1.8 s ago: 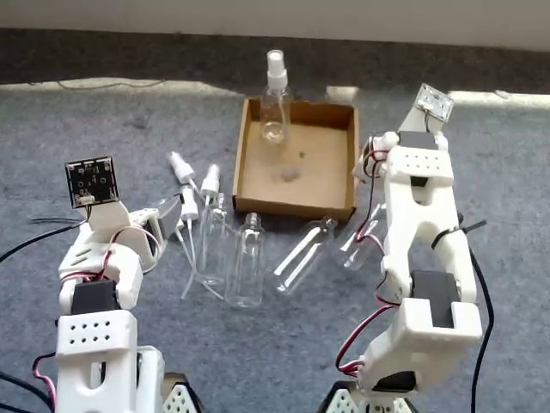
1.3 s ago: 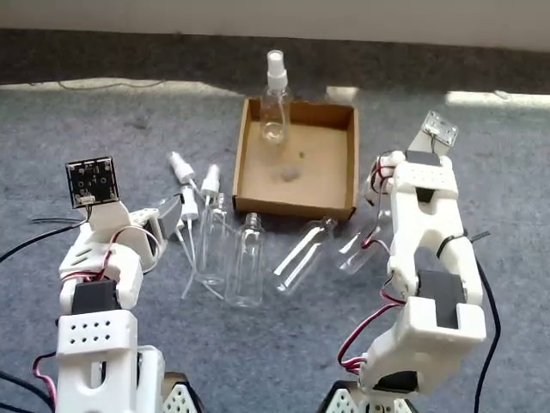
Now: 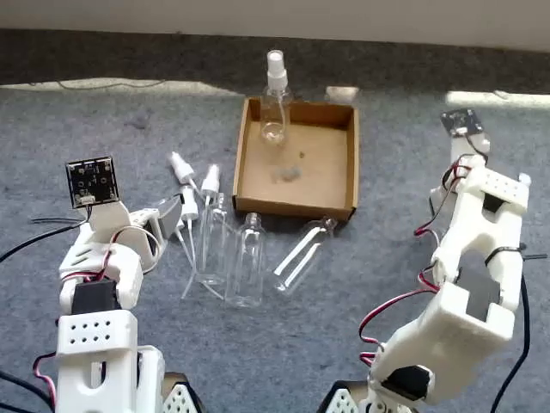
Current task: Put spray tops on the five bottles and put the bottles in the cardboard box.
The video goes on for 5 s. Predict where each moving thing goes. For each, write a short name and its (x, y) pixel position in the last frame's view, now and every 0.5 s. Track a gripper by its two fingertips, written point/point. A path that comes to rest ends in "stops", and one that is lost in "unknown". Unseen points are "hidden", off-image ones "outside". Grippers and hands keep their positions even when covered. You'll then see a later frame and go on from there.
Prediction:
white spray top with tube: (183, 245) (183, 245) (183, 245) (183, 245) (183, 245) (183, 245) (183, 245) (178, 242) (154, 228) (108, 155) (175, 124)
left gripper: (163, 200)/(181, 194) (163, 200)/(181, 194) (163, 200)/(181, 194) (163, 200)/(181, 194) (160, 199)/(180, 194) (141, 198)/(174, 193) (130, 200)/(173, 196) (147, 210)/(183, 205) (137, 191)/(158, 188) (76, 105)/(103, 103) (159, 71)/(191, 73)
right gripper: (436, 228)/(454, 234) (435, 234)/(463, 242) (432, 238)/(475, 248) (425, 269)/(466, 277) (422, 265)/(459, 273) (406, 262)/(440, 264) (392, 261)/(424, 257) (387, 263)/(418, 258) (387, 263)/(418, 258) (362, 233)/(394, 225) (300, 212)/(342, 199)

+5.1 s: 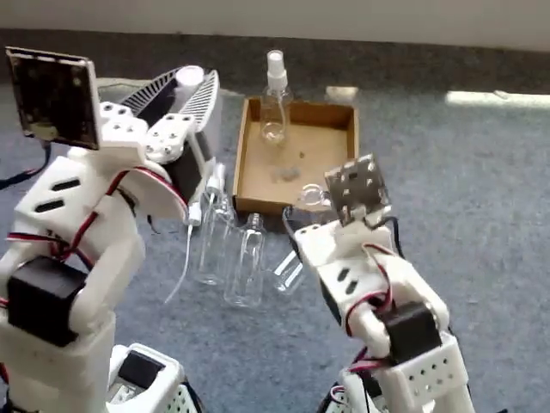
clear plastic bottle: (315, 222) (299, 249) (300, 250) (300, 250) (301, 250) (306, 245) (307, 244) (309, 238) (316, 225) (324, 212) (291, 150)
white spray top with tube: (195, 120) (280, 135) (298, 136) (284, 128) (295, 147) (304, 180) (308, 207) (312, 206) (321, 194) (331, 182) (291, 113)
left gripper: (183, 67)/(216, 71) (273, 76)/(306, 87) (296, 78)/(328, 87) (278, 65)/(310, 74) (292, 93)/(323, 104) (303, 137)/(331, 148) (296, 158)/(326, 171) (256, 142)/(290, 156) (203, 141)/(238, 149) (150, 139)/(187, 142) (121, 204)/(155, 205)
right gripper: (286, 208)/(330, 194) (270, 235)/(310, 213) (271, 235)/(310, 213) (271, 235)/(310, 213) (271, 235)/(310, 213) (277, 233)/(315, 212) (279, 229)/(321, 212) (281, 222)/(326, 206) (289, 204)/(336, 192) (297, 187)/(346, 178) (265, 124)/(308, 113)

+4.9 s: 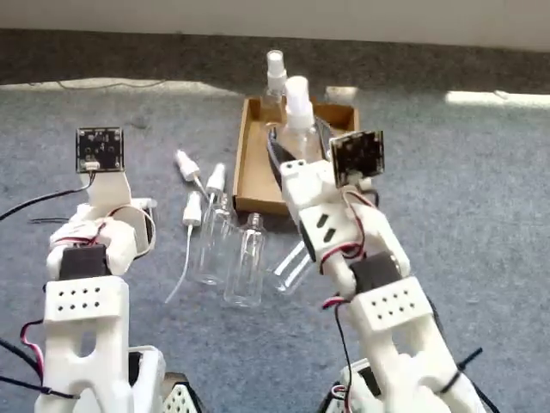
clear plastic bottle: (298, 154) (262, 134) (260, 147) (263, 146) (265, 145) (265, 145) (266, 144) stops
white spray top with tube: (299, 116) (261, 98) (259, 116) (262, 116) (264, 115) (264, 115) (267, 114) (272, 114) stops
right gripper: (272, 128)/(315, 117) (236, 105)/(278, 96) (236, 121)/(272, 113) (241, 121)/(275, 113) (243, 121)/(277, 114) (243, 121)/(277, 114) (245, 121)/(280, 112) (248, 121)/(286, 110) (249, 121)/(292, 109) (249, 121)/(302, 109) (249, 112)/(310, 100)

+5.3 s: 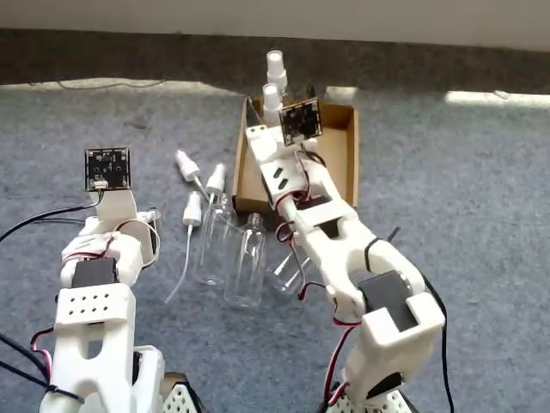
clear plastic bottle: (302, 256) (302, 256) (302, 256) (302, 256) (313, 265) hidden hidden hidden hidden hidden hidden
right gripper: (248, 97)/(310, 85) (268, 84)/(330, 74) (295, 170)/(348, 160) (301, 230)/(344, 218) (315, 236)/(338, 230) (350, 238)/(369, 236) (391, 239)/(410, 241) (431, 241)/(450, 246) (432, 237)/(453, 243) (429, 242)/(460, 250) (428, 241)/(466, 251)

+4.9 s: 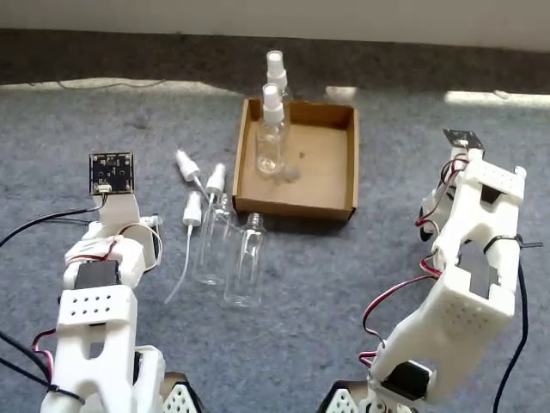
right gripper: (428, 240)/(466, 250) (429, 243)/(469, 254) (430, 246)/(472, 257) (420, 268)/(463, 280) (404, 285)/(450, 295) (416, 271)/(460, 282) (435, 250)/(476, 261) (440, 231)/(481, 243) (440, 227)/(481, 239) (432, 242)/(474, 252) (431, 241)/(467, 251)

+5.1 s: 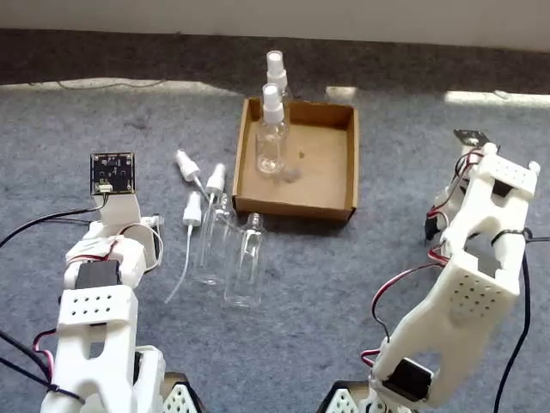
clear plastic bottle: hidden hidden hidden (424, 262) (418, 262) (303, 210) (302, 223) (298, 231) stops
white spray top with tube: (188, 234) (188, 234) (188, 234) (184, 235) (159, 222) (150, 152) (211, 109) (269, 98) (284, 117) (290, 129) (286, 105)
left gripper: (125, 217)/(159, 218) (127, 214)/(162, 216) (143, 204)/(180, 206) (165, 203)/(200, 202) (157, 190)/(176, 191) (136, 107)/(161, 108) (194, 47)/(225, 51) (261, 34)/(292, 41) (280, 58)/(309, 65) (289, 72)/(318, 79) (284, 39)/(315, 47)
right gripper: (431, 240)/(466, 250) (448, 203)/(483, 214) (419, 211)/(454, 217) (402, 245)/(436, 245) (382, 230)/(416, 225) (310, 198)/(346, 184) (274, 204)/(309, 185) (268, 212)/(300, 192) stops

